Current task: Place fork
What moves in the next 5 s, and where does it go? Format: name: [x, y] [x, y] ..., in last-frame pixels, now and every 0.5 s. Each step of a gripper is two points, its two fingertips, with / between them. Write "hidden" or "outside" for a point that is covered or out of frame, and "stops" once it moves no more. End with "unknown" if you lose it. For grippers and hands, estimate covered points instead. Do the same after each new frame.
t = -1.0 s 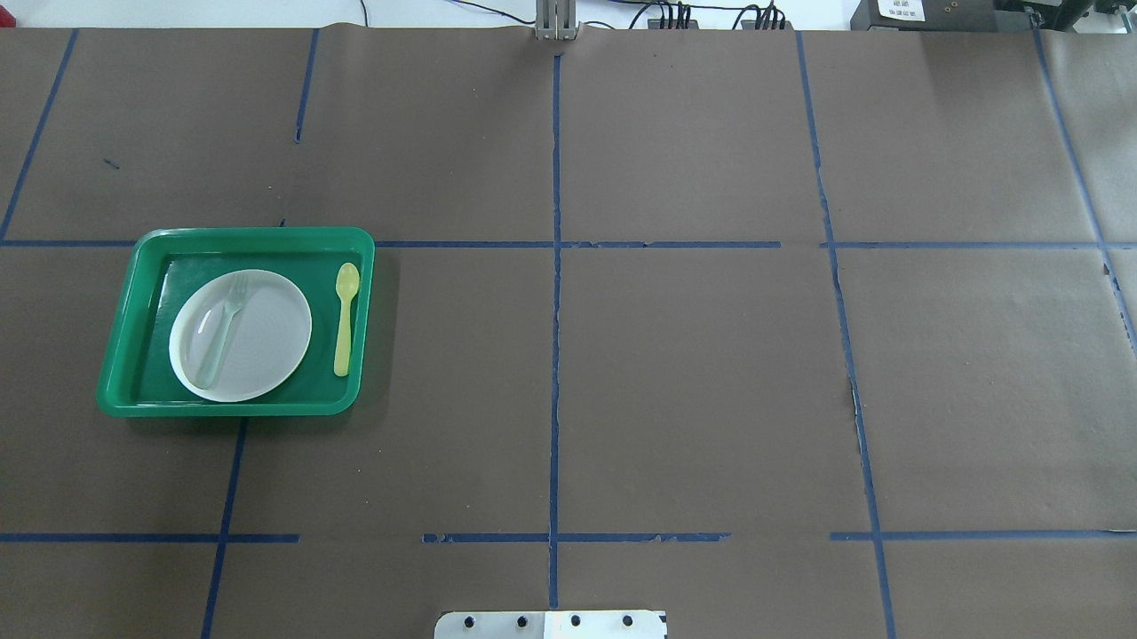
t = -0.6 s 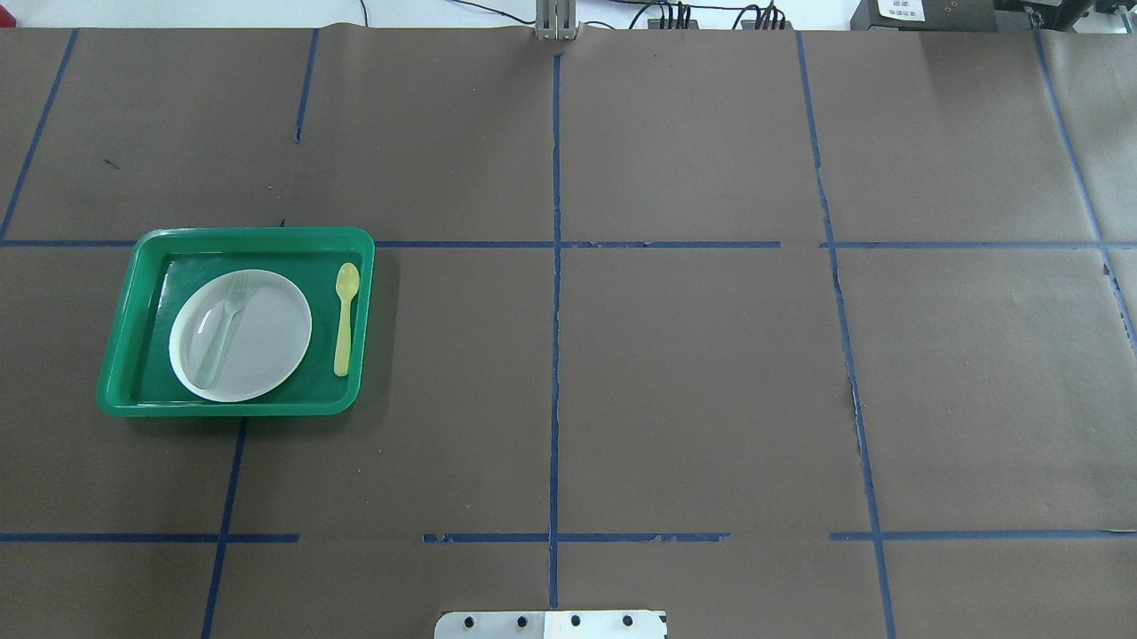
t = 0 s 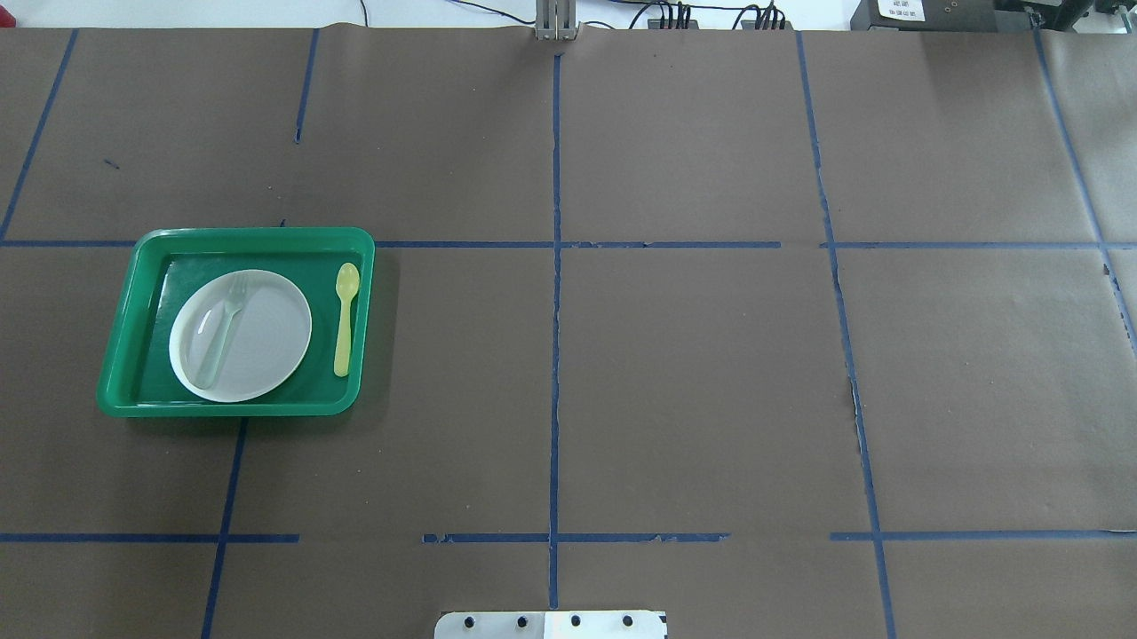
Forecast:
pale green plastic fork: [222, 334] [222, 334] [222, 334] [222, 334] [222, 334] [222, 334] [218, 331] [195, 327] [170, 325] [168, 332] [166, 339]
black robot gripper: outside [37, 270]/[20, 268] [123, 280]/[105, 279] [210, 299]/[192, 299] [237, 322]/[218, 322] [238, 335]/[220, 334] [229, 331]/[218, 331] [205, 328]/[196, 328] [178, 323]/[168, 323] [158, 311]/[146, 310] [139, 299]/[124, 297]

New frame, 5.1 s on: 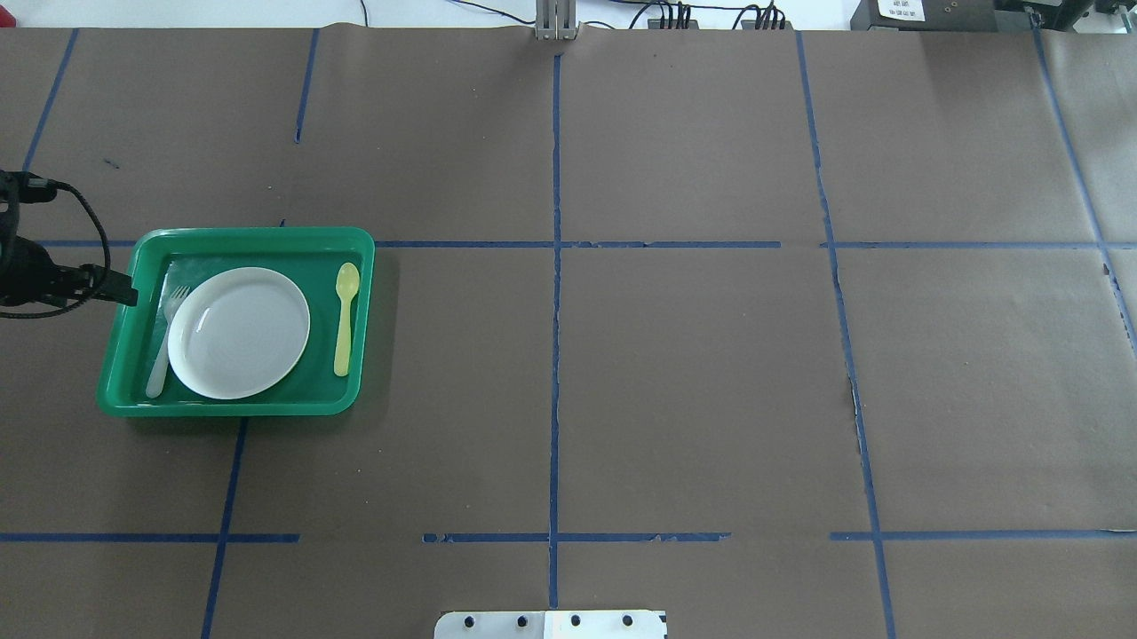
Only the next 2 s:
black robot gripper: [135, 296]/[119, 295] [27, 291]/[11, 289] outside outside outside

